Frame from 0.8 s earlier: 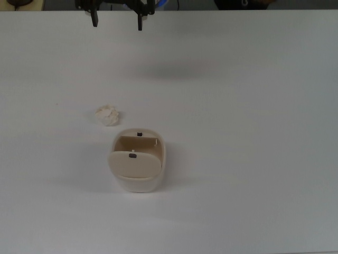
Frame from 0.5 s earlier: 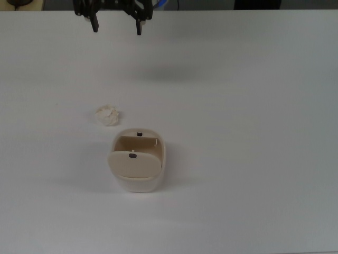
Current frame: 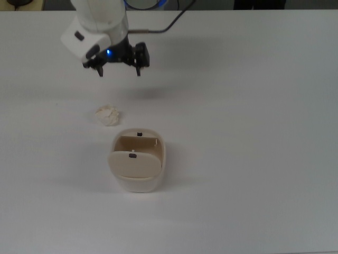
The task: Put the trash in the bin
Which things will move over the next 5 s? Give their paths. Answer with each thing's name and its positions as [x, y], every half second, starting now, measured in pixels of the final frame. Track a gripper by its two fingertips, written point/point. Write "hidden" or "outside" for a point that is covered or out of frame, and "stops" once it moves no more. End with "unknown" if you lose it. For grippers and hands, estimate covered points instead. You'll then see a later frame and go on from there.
crumpled white paper ball: [107, 115] [107, 115] [104, 116] [99, 116] [117, 114] [134, 137] hidden hidden hidden hidden hidden
gripper: [103, 73]/[137, 73] [91, 100]/[121, 102] [92, 115]/[116, 117] [92, 117]/[106, 118] [105, 112]/[121, 112] [123, 134]/[144, 133] [118, 127]/[155, 127] [111, 63]/[149, 63] [103, 23]/[144, 24] [106, 20]/[147, 20] [103, 19]/[144, 19]

